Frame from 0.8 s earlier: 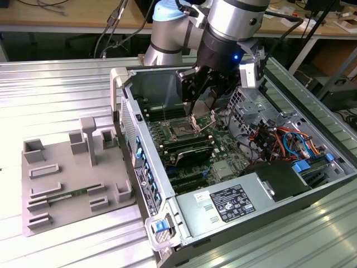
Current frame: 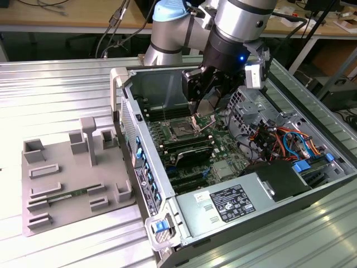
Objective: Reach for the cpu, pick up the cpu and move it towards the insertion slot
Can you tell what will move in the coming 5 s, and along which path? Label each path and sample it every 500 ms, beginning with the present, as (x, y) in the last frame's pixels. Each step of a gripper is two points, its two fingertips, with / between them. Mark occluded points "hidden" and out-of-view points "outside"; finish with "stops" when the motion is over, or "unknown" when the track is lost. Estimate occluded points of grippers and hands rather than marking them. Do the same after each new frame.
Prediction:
square silver CPU: (205, 107) (208, 107) (211, 107) (214, 107) (216, 107) (218, 107) (220, 108) (223, 108) (223, 107) (221, 105) (219, 104)
gripper: (210, 107)/(193, 111) (213, 107)/(196, 110) (216, 107)/(199, 110) (218, 107)/(202, 110) (220, 107)/(204, 110) (223, 107)/(207, 110) (225, 107)/(210, 110) (227, 107)/(211, 110) (228, 107)/(212, 110) (226, 105)/(211, 108) (223, 103)/(208, 106)

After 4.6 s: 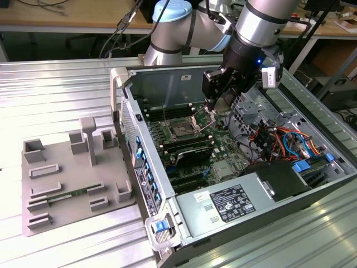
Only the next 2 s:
square silver CPU: (221, 105) (219, 104) (217, 103) (215, 101) (213, 100)
gripper: (225, 104)/(210, 107) (223, 102)/(208, 105) (221, 101)/(206, 104) (218, 99)/(203, 101) (218, 99)/(203, 102)

